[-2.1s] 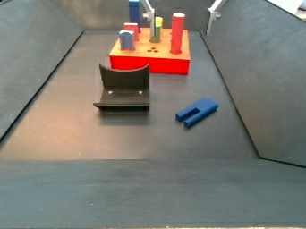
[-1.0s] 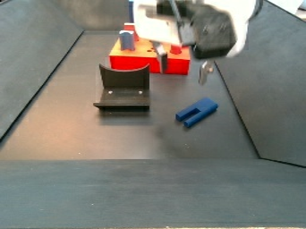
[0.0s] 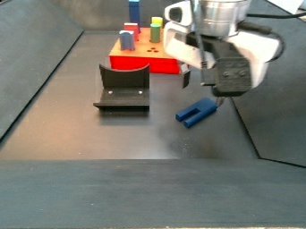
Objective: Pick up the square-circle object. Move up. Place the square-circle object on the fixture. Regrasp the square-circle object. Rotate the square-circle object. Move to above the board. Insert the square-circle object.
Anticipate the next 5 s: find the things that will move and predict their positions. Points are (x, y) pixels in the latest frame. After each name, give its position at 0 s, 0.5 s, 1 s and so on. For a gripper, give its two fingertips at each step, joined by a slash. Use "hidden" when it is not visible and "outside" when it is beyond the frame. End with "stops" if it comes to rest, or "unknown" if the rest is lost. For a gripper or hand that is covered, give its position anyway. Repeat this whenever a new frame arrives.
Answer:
blue two-pronged square-circle piece: (197, 112) (197, 112) (197, 112) (197, 112) (196, 112) (192, 111) (190, 110) (191, 109) (192, 99) (194, 85) (196, 70)
gripper: (186, 88)/(216, 103) (186, 95)/(214, 112) (184, 105)/(210, 124) (184, 107)/(210, 127) (186, 98)/(213, 114) (194, 102)/(206, 109) (192, 101)/(204, 109) (193, 101)/(205, 108) (195, 90)/(208, 97) (197, 76)/(210, 84) (199, 62)/(214, 70)

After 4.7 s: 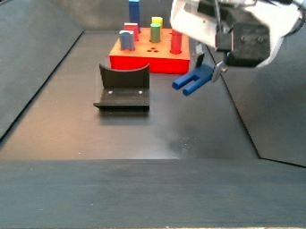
blue two-pronged square-circle piece: (194, 79) (197, 64) (203, 39) (192, 28) (181, 18) (170, 12) (154, 24) (140, 30) (129, 33) (125, 54) (125, 76)
gripper: (198, 71)/(212, 78) (201, 55)/(216, 63) (206, 33)/(223, 40) (190, 14)/(209, 19) (174, 6)/(194, 8) (159, 3)/(179, 5) (143, 17)/(162, 19) (130, 20)/(148, 21) (117, 20)/(135, 21) (116, 42)/(133, 41) (116, 67)/(132, 67)

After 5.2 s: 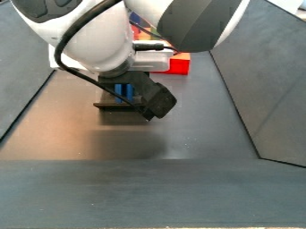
gripper: (116, 71)/(131, 71) (107, 71)/(140, 72) (101, 49)/(138, 49) (97, 25)/(137, 25) (100, 5)/(139, 4) (100, 8)/(139, 5) (100, 10)/(140, 6) (100, 9)/(141, 6) (100, 7)/(143, 5) (99, 7)/(142, 4) (105, 38)/(145, 35)

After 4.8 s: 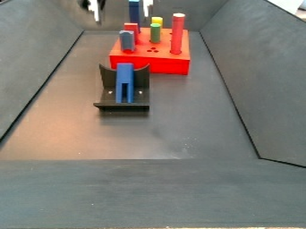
blue two-pronged square-circle piece: (125, 82) (125, 82) (125, 82) (130, 78) (144, 63) (171, 37) (196, 11) (200, 2) (197, 6) (200, 7) (201, 7)
gripper: (104, 26)/(144, 23) (107, 53)/(145, 50) (109, 75)/(144, 72) (121, 80)/(136, 79) (136, 61)/(153, 60) (163, 34)/(181, 33) (191, 3)/(212, 3) outside outside outside/(210, 1) outside/(208, 1)

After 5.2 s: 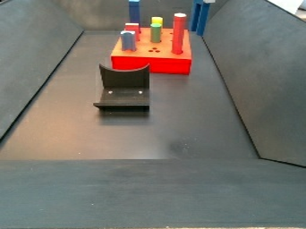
blue two-pronged square-circle piece: (201, 7) (201, 7) (201, 7) (200, 7) (201, 6) (201, 6) (201, 6) (200, 24) (196, 48) (193, 66) (190, 78)
gripper: outside/(206, 1) outside/(203, 0) outside/(200, 0) outside outside outside outside (208, 20)/(190, 21) (203, 47)/(186, 47) (199, 66)/(183, 66) (197, 76)/(182, 76)

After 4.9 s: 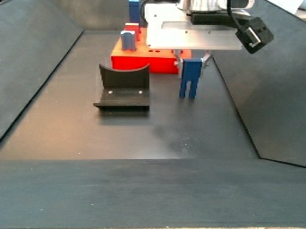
gripper: (197, 76)/(182, 76) (206, 76)/(173, 75) (206, 76)/(173, 75) (206, 76)/(173, 75) (208, 67)/(173, 66) (214, 47)/(177, 48) (211, 46)/(180, 52) (206, 44)/(184, 55) (201, 43)/(190, 57) (194, 42)/(198, 58) (188, 42)/(204, 57)

